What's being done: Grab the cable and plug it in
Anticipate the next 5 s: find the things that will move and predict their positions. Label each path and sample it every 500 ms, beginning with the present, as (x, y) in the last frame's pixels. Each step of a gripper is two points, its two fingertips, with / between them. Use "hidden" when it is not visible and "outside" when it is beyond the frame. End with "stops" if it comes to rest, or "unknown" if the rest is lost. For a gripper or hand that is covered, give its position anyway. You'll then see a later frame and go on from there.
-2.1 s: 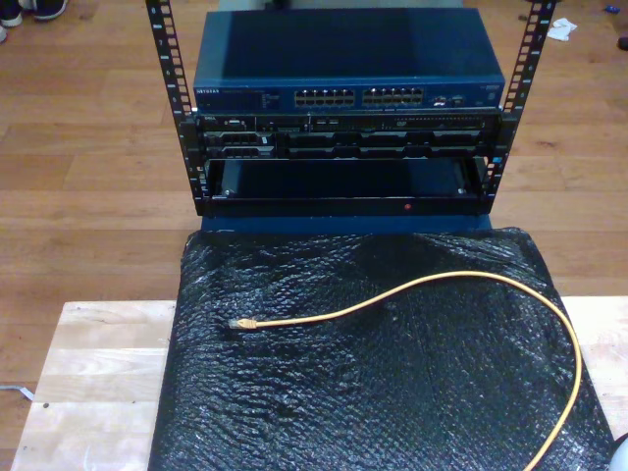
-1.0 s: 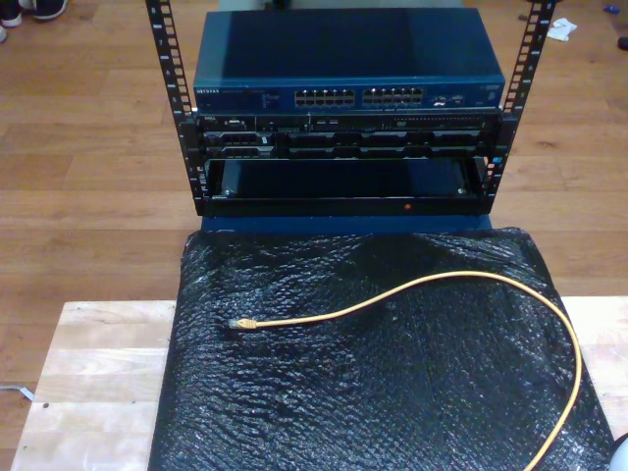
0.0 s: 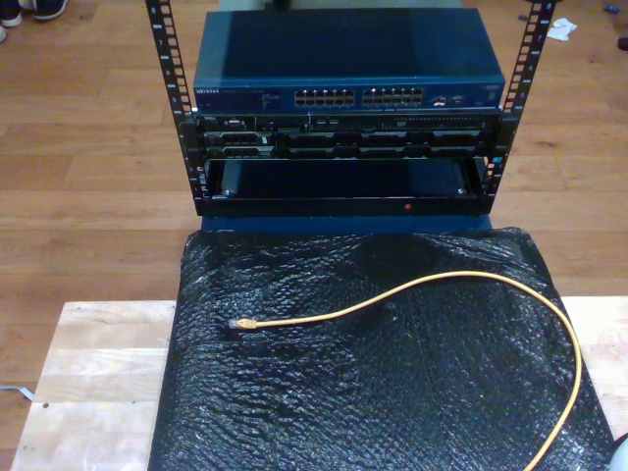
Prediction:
robot's left gripper: outside outside outside outside outside outside outside outside outside outside (47, 447)/outside

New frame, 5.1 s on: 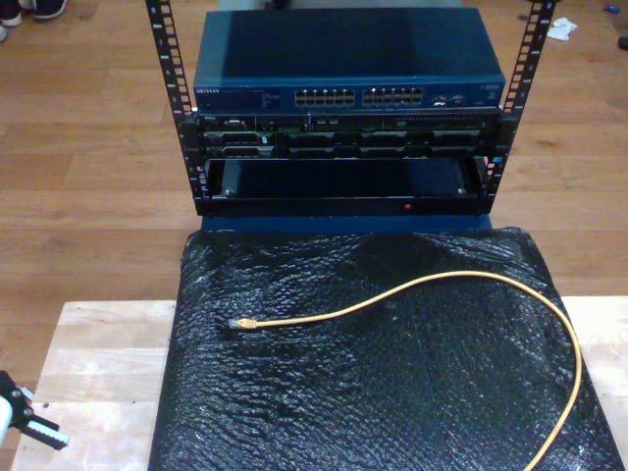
robot's left gripper: (54, 446)/outside (66, 438)/outside stops
robot's right gripper: outside (587, 185)/(583, 124) (483, 218)/(481, 160) (394, 267)/(393, 211) (313, 308)/(316, 254) (278, 335)/(285, 281) (260, 340)/(266, 292) (266, 336)/(269, 299) (263, 333)/(265, 306) (262, 327)/(263, 314) (262, 324)/(262, 317)

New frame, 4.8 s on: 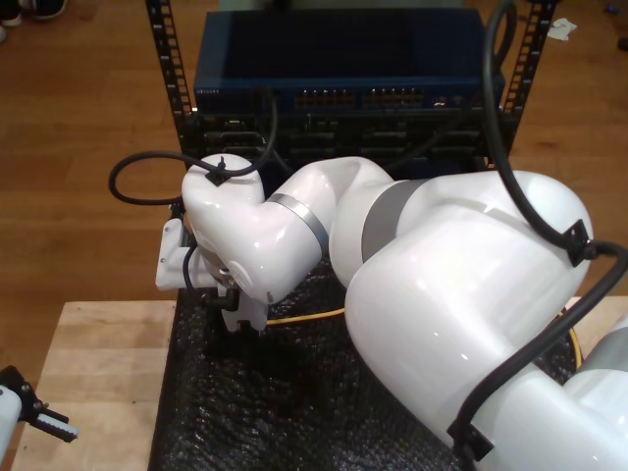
yellow ethernet cable: (471, 274) (475, 273) (489, 271) (508, 274) (527, 280) (535, 282) (536, 284) (535, 288) stops
robot's left gripper: (65, 437)/outside (68, 439)/outside (87, 419)/outside (128, 384)/(105, 456) (217, 333)/(200, 397) (298, 284)/(292, 343) (317, 219)/(317, 274) (328, 211)/(325, 265) (332, 218)/(328, 266) (335, 228)/(332, 263) (341, 237)/(338, 262)
robot's right gripper: (261, 324)/(261, 316) (260, 317)/(259, 309) (277, 292)/(276, 284) (312, 272)/(311, 264) (374, 251)/(372, 244) (389, 233)/(387, 224) (389, 231)/(388, 223) (383, 239)/(381, 230) (377, 256)/(376, 248) stops

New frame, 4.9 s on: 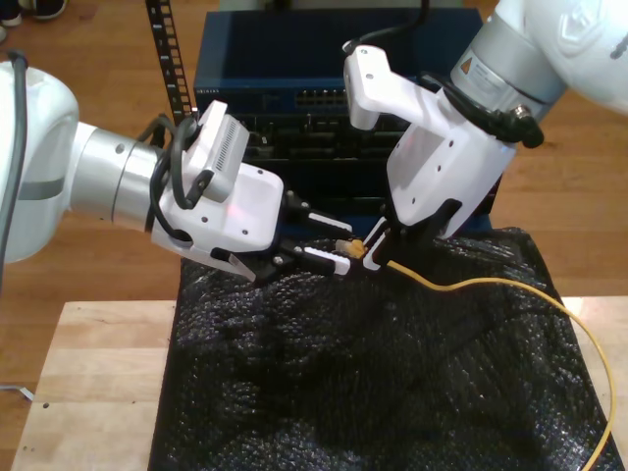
yellow ethernet cable: (535, 289) (535, 289) (535, 290) (537, 294) (527, 293) (504, 286) (489, 281) (472, 289) (457, 298) (450, 301) (446, 300)
robot's left gripper: (339, 238)/(337, 265) (341, 241)/(340, 260) (342, 248)/(342, 254) (342, 250)/(341, 256) (333, 247)/(332, 253) (288, 222)/(286, 225) (275, 215)/(272, 218) (265, 200)/(260, 202) (255, 190)/(248, 191) (249, 191)/(242, 193) (246, 188)/(239, 189)
robot's right gripper: (377, 259)/(376, 252) (377, 259)/(376, 251) (376, 260)/(375, 252) (383, 270)/(375, 223) (390, 244)/(377, 179) (402, 237)/(382, 156) (362, 239)/(340, 144) (340, 235)/(319, 136) (304, 252)/(277, 153) (292, 220)/(273, 138) (284, 197)/(272, 137)

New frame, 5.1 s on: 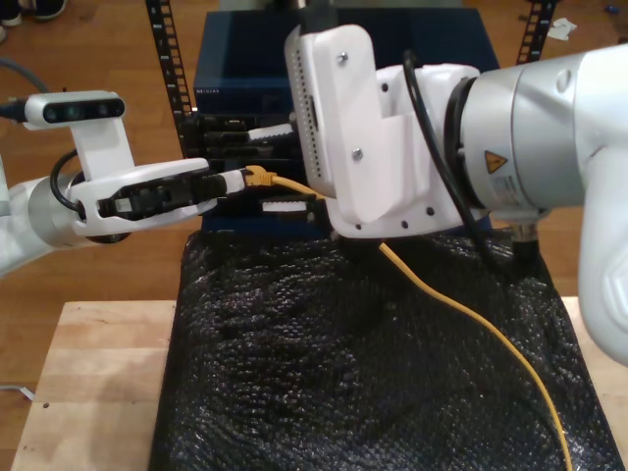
yellow ethernet cable: (446, 299) (444, 297) (447, 290) (447, 286) (443, 287) (475, 286) (525, 263) (551, 271) (554, 288) (553, 291) (551, 294)
robot's left gripper: (246, 188)/(239, 190) (243, 185)/(235, 186) (243, 183)/(235, 185) (243, 184)/(235, 185) (260, 181)/(193, 195) (266, 173)/(214, 187) (268, 192)/(244, 209) (235, 214)/(229, 245) (159, 269)/(149, 312) (72, 314)/(43, 372) outside
robot's right gripper: (279, 200)/(266, 140) (273, 200)/(263, 153) (269, 194)/(262, 159) (265, 181)/(262, 168) (263, 182)/(261, 169) (294, 163)/(294, 152) (416, 173)/(417, 164) (447, 243)/(446, 235) (483, 257)/(483, 250) (497, 246)/(498, 239) (476, 267)/(476, 260)

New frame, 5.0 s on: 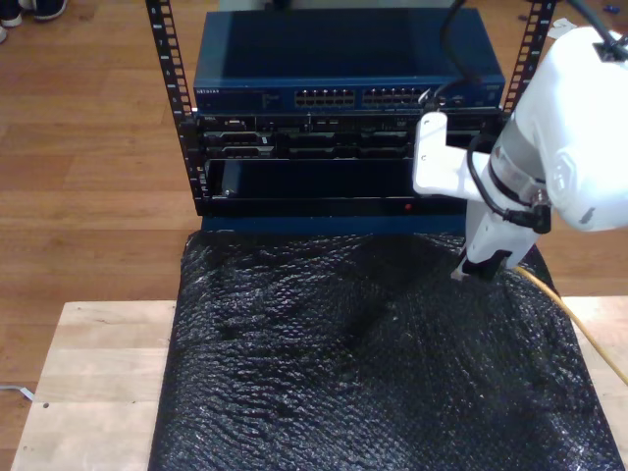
yellow ethernet cable: (551, 294) (551, 307) (550, 312) (549, 314) (546, 311) (544, 314) (542, 312) (538, 311) (538, 307) (541, 302) (544, 296)
robot's right gripper: (476, 267)/(476, 260) (474, 280)/(474, 273) (474, 288)/(474, 281) (474, 288)/(474, 281) (466, 274)/(466, 267) (465, 282)/(466, 275) (456, 257)/(457, 250) (444, 229)/(444, 221) (429, 197)/(430, 189) (421, 176)/(423, 168) (431, 163)/(433, 155)

